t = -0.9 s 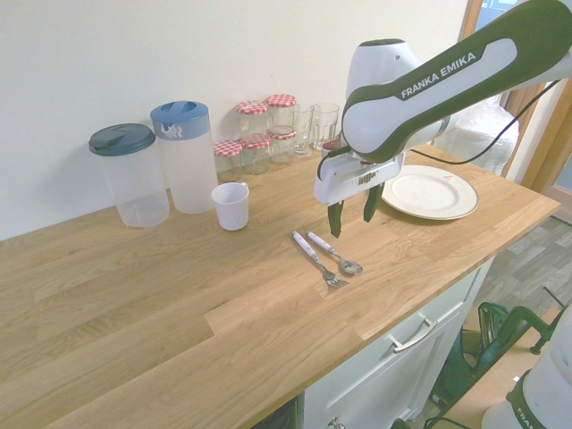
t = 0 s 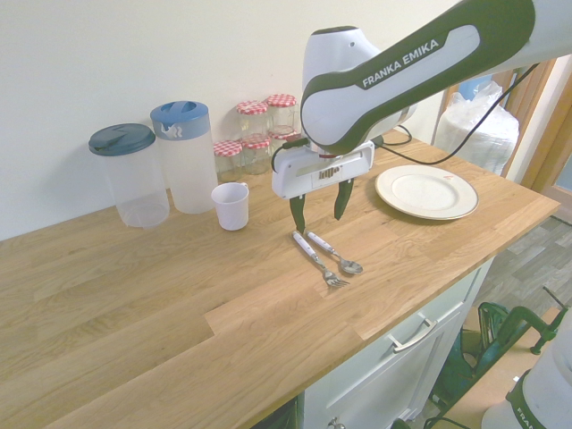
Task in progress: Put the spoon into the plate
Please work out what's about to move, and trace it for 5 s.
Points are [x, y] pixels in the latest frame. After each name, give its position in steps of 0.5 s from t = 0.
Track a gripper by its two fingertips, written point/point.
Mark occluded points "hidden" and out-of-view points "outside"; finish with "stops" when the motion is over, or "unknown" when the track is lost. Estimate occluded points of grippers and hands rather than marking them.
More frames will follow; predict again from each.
spoon with white handle: [337, 255] [337, 255] [337, 255] [337, 255] [337, 255] [337, 255] [339, 254] [339, 253] [335, 232] [378, 196] [431, 186]
gripper: [337, 215]/[304, 227] [335, 219]/[309, 232] [338, 224]/[315, 239] [340, 228]/[315, 242] [340, 228]/[315, 242] [337, 231]/[317, 242] [332, 235]/[321, 241] [325, 239]/[323, 240] [319, 219]/[317, 219] [367, 178]/[366, 178] [423, 178]/[421, 178]

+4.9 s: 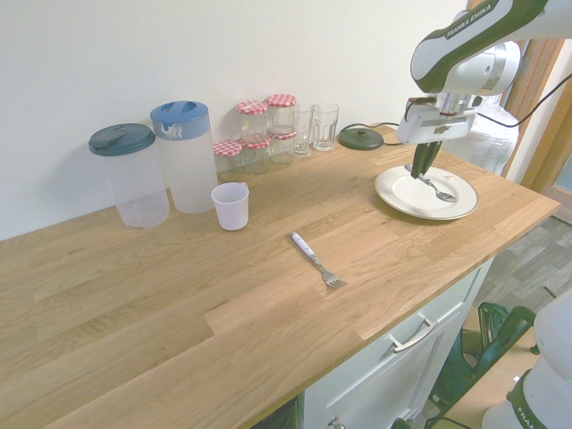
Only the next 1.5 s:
spoon with white handle: [432, 186] [423, 190] [419, 190] [416, 189]
gripper: [420, 175]/[418, 175] [415, 184]/[414, 184] [407, 179]/[405, 179] [407, 158]/[399, 160]

